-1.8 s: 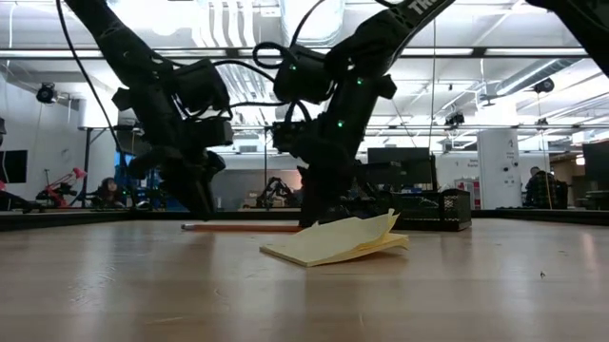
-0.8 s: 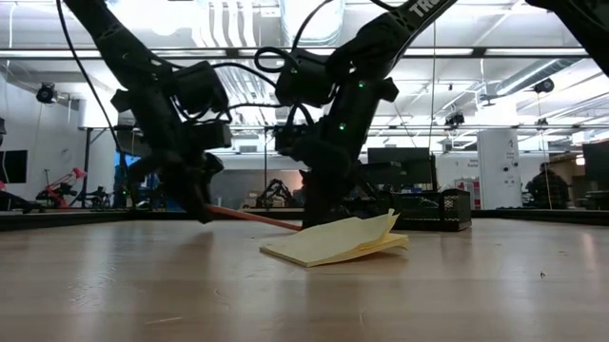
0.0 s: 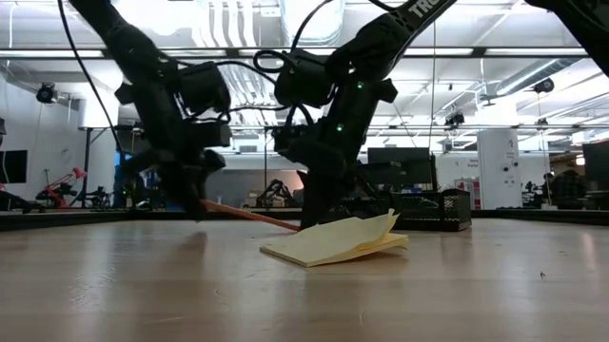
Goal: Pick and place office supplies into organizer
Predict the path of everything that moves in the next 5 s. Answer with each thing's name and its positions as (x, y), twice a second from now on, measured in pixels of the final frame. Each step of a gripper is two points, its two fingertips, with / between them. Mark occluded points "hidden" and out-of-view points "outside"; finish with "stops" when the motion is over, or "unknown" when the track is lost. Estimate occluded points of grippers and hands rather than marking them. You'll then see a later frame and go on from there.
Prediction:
orange pencil: (252, 216) (270, 138) (303, 142) (336, 146) (367, 146) (362, 160) stops
robot's left gripper: (203, 212)/(203, 212) (235, 117)/(235, 117) (285, 105)/(285, 105) (314, 111)/(313, 111) (341, 116)/(339, 117) (335, 113)/(328, 123) (280, 54)/(277, 47) (228, 46)/(228, 36) (235, 49)/(234, 39) (109, 153)/(97, 145) outside
robot's right gripper: (306, 239)/(306, 238) (397, 203)/(398, 203) (495, 208)/(497, 208) (479, 189)/(481, 190) (485, 184)/(486, 184) (485, 187)/(487, 187) (462, 186)/(465, 187) (390, 134)/(394, 137) (323, 32)/(326, 37) outside outside

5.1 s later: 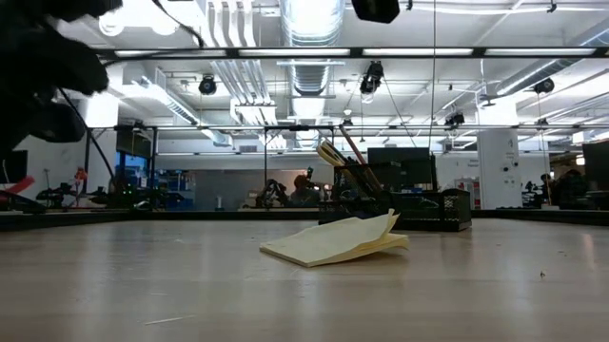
robot's left gripper: outside outside outside outside outside outside (44, 49)/(4, 30) outside outside outside (133, 185)/(131, 186)
robot's right gripper: outside (279, 60)/(280, 64) (189, 83)/(192, 88) (39, 40)/(51, 52) outside outside outside (70, 174)/(76, 173) (139, 153)/(143, 153) (142, 140)/(146, 140) (200, 107)/(203, 106)

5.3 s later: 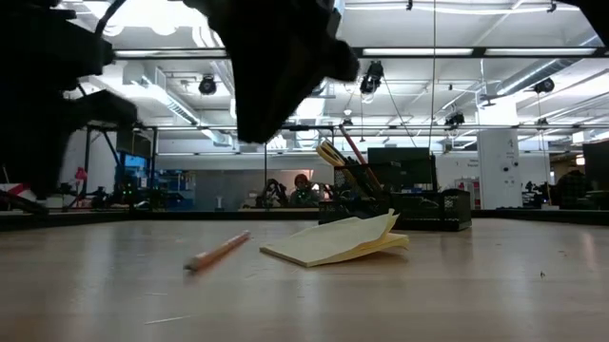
orange pencil: (219, 251) (237, 251) (248, 251) (248, 251) (248, 251) (248, 251) (247, 252) (245, 252) (189, 254) (142, 255) (136, 255)
yellow sticky note pad: (335, 241) (335, 241) (335, 241) (350, 236) (373, 228) stops
robot's left gripper: (49, 188)/(45, 188) (13, 162)/(9, 161) (31, 117)/(27, 115) (36, 130)/(33, 129) (39, 144)/(36, 143) (29, 132)/(25, 130) (25, 72)/(20, 69) (36, 56)/(32, 54) (33, 82)/(29, 80) (23, 131)/(19, 130) (114, 204)/(103, 207)
robot's right gripper: (249, 146)/(254, 147) (269, 192)/(279, 196) (177, 257)/(189, 261) (318, 264)/(323, 262) (329, 223)/(335, 223) (278, 227)/(283, 227) (250, 231)/(255, 231) (283, 217)/(288, 217) (222, 237)/(227, 238) (185, 170)/(191, 173) (219, 109)/(229, 118)

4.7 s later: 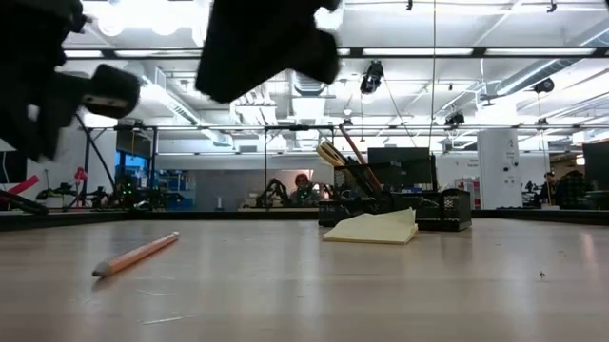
orange pencil: (136, 255) (136, 255) (134, 255) (141, 254) (138, 254) (106, 255) (65, 257) (62, 257) (66, 256) (86, 257) (165, 253)
robot's left gripper: (55, 154)/(50, 154) (123, 219)/(111, 224) (162, 214)/(151, 219) (164, 236)/(154, 241) (197, 212)/(195, 213) (186, 233)/(184, 233) (98, 210)/(95, 210) (62, 238)/(59, 238) (61, 220)/(57, 221) (37, 245)/(33, 246) (230, 230)/(228, 231)
robot's right gripper: (204, 101)/(209, 106) (193, 136)/(215, 150) (196, 136)/(223, 150) (208, 143)/(236, 158) (232, 159)/(258, 170) (254, 171)/(279, 182) (255, 205)/(277, 212) (168, 173)/(200, 191) (167, 202)/(198, 216) (257, 203)/(288, 215) (253, 196)/(281, 204)

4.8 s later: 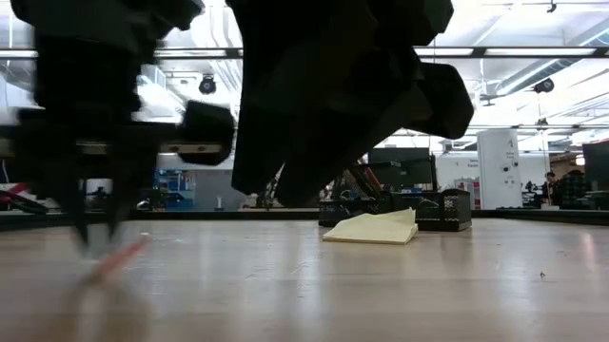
orange pencil: (117, 258) (238, 245) (287, 239) (279, 239) (274, 239) (274, 239) (274, 239) (278, 237) (281, 238) (280, 234) (279, 229)
robot's left gripper: (106, 267)/(102, 268) (258, 177)/(256, 177) (292, 202)/(292, 203) (236, 223)/(235, 223) (205, 144)/(204, 144) (164, 118)/(163, 117) (159, 143)/(158, 142) (160, 147)/(159, 146) (160, 147)/(160, 146) stops
robot's right gripper: (247, 197)/(277, 208) (373, 182)/(392, 183) (372, 215)/(387, 218) (408, 231)/(420, 232) (341, 217)/(341, 217) (330, 219)/(330, 219) (315, 240)/(315, 240) (319, 246)/(319, 246) (320, 213)/(320, 213) (335, 248)/(336, 248) (335, 252)/(335, 252)

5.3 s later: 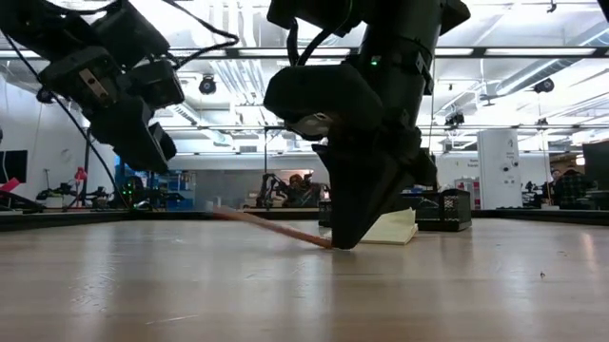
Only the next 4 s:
orange pencil: (279, 229) (259, 238) (252, 239) (252, 239) (252, 239) (268, 237) stops
robot's left gripper: (164, 166)/(163, 165) (168, 168)/(167, 167) (168, 168)/(167, 167) (168, 168)/(167, 167) (168, 168)/(167, 168) (167, 170)/(166, 169) (167, 170)/(166, 169) (166, 170)/(166, 169) (179, 171)/(178, 170)
robot's right gripper: (339, 250)/(339, 250) (330, 241)/(330, 241) (334, 248)/(334, 248) (332, 234)/(332, 234) (330, 234)/(330, 234) (340, 243)/(340, 243) (342, 224)/(342, 224) (339, 240)/(339, 240) (337, 245)/(337, 245)

